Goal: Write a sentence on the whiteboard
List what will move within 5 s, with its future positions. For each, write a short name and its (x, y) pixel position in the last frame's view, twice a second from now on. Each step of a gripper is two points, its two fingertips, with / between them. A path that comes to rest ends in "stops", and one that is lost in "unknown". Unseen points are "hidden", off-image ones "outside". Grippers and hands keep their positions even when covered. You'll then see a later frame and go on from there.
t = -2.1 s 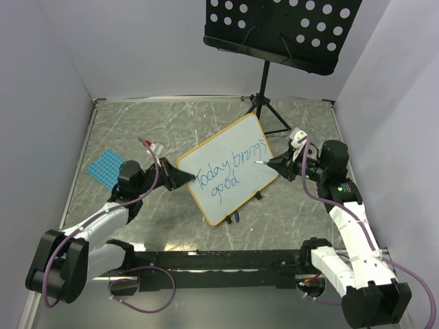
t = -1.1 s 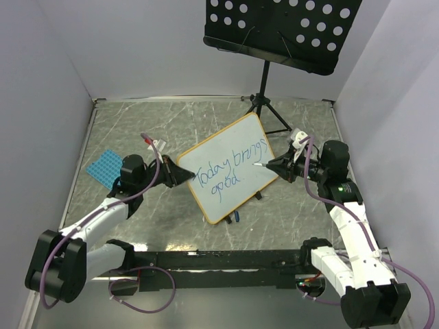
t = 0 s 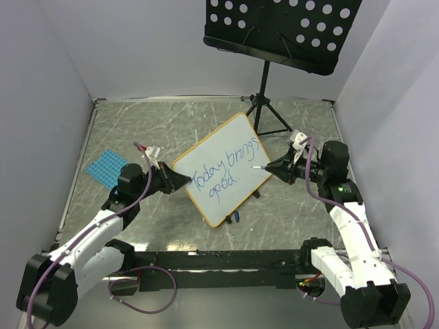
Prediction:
white marker pen: (266, 168) (265, 168) (265, 168) (265, 168) (265, 168) (265, 168) (265, 168) (266, 168) (267, 167) (277, 163) (287, 162)
robot's left gripper: (188, 178)/(188, 178) (187, 179)/(187, 179) (183, 183)/(184, 182) (178, 184)/(182, 183) (174, 186)/(181, 185) (173, 188)/(183, 188) (172, 186)/(186, 186) (159, 185)/(176, 181) (158, 182)/(173, 179) (219, 207)/(242, 210) (247, 215)/(262, 214)
robot's right gripper: (266, 166)/(267, 165) (266, 167)/(267, 165) (266, 167)/(267, 165) (266, 167)/(267, 165) (266, 167)/(267, 165) (266, 167)/(267, 165) (266, 167)/(267, 165) (266, 167)/(267, 165) (266, 166)/(267, 165) (277, 161)/(278, 160) (288, 160)/(289, 158)

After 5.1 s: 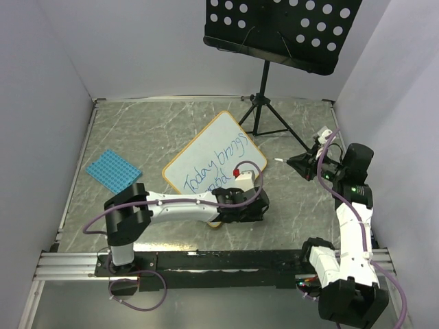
white marker pen: (289, 162) (289, 162) (289, 162) (289, 162) (289, 162) (290, 162) (290, 163) (287, 165) (280, 164) (274, 157) (274, 153)
blue marker cap: hidden hidden hidden hidden hidden hidden hidden (242, 175) (231, 148) (237, 144) (248, 145)
robot's left gripper: (249, 215)/(261, 214) (237, 217)/(248, 216) (232, 212)/(242, 211) (233, 214)/(239, 213) (237, 212)/(241, 212) (243, 212)/(245, 212) (252, 200)/(253, 200) (239, 168)/(240, 167) (226, 141)/(226, 140) (233, 143)/(233, 142) (244, 142)/(244, 140)
robot's right gripper: (288, 160)/(289, 158) (288, 161)/(289, 160) (289, 161)/(290, 159) (289, 161)/(290, 159) (289, 161)/(290, 160) (290, 161)/(292, 159) (291, 161)/(292, 160) (289, 164)/(290, 163) (278, 166)/(279, 164) (275, 152)/(277, 151) (276, 152)/(277, 150)

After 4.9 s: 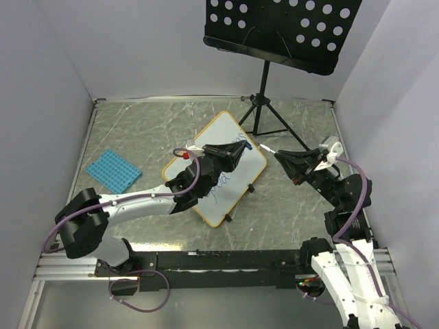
white marker pen: (274, 153) (274, 154) (272, 153) (272, 153) (272, 153) (272, 153) (275, 151) (278, 148) (276, 150) (270, 157) (269, 161)
blue marker cap: (248, 145) (252, 142) (256, 143) (256, 143) (256, 143) (257, 143) (263, 142) (267, 139) (265, 142) (259, 149) (257, 153)
robot's left gripper: (244, 143)/(244, 141) (247, 139)/(247, 138) (252, 141)/(251, 139) (252, 140)/(251, 139) (252, 140)/(252, 139) (252, 140)/(252, 139) (259, 140)/(259, 138) (267, 135)/(267, 134) (260, 144)/(260, 143) (260, 167)/(259, 155) (242, 162)/(241, 149)
robot's right gripper: (275, 151)/(277, 150) (275, 153)/(277, 152) (274, 153)/(276, 151) (274, 153)/(276, 152) (274, 154)/(276, 152) (273, 153)/(275, 152) (274, 149)/(276, 148) (276, 145)/(278, 143) (273, 151)/(275, 149) (271, 156)/(273, 154) (268, 160)/(270, 159)

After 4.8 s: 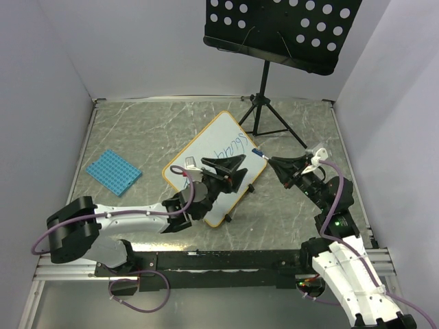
white marker pen: (269, 160) (268, 162) (268, 162) (273, 157) (276, 153) (275, 154) (279, 161) (284, 172) (282, 184) (281, 192) (282, 193)
blue marker cap: (257, 152) (256, 154) (257, 154) (263, 149) (266, 144) (264, 146) (267, 157) (272, 172) (269, 190) (269, 198) (270, 198)
robot's left gripper: (245, 168)/(243, 154) (248, 158)/(248, 147) (257, 153)/(257, 149) (264, 147)/(264, 146) (268, 143)/(268, 142) (268, 142)/(268, 141) (266, 178)/(267, 168) (198, 179)/(210, 177) (167, 178)/(187, 182) (164, 178)/(186, 184) (150, 140)/(174, 138)
robot's right gripper: (270, 158)/(272, 157) (268, 161)/(269, 159) (268, 160)/(270, 159) (271, 156)/(273, 155) (274, 152)/(276, 150) (275, 151)/(277, 150) (275, 163)/(277, 162) (282, 170)/(284, 169) (278, 189)/(279, 189) (283, 184)/(291, 183) (298, 174)/(315, 166)

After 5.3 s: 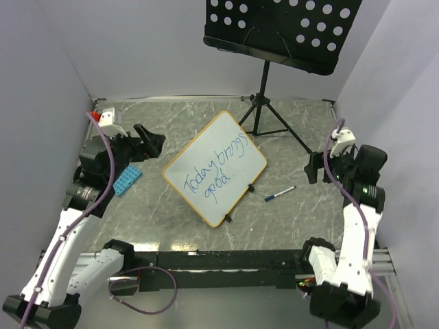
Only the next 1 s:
robot's left gripper: (141, 139)/(163, 136) (136, 140)/(159, 139) (132, 141)/(156, 140)
robot's right gripper: (306, 168)/(330, 162) (317, 156)/(345, 156) (320, 153)/(348, 154)

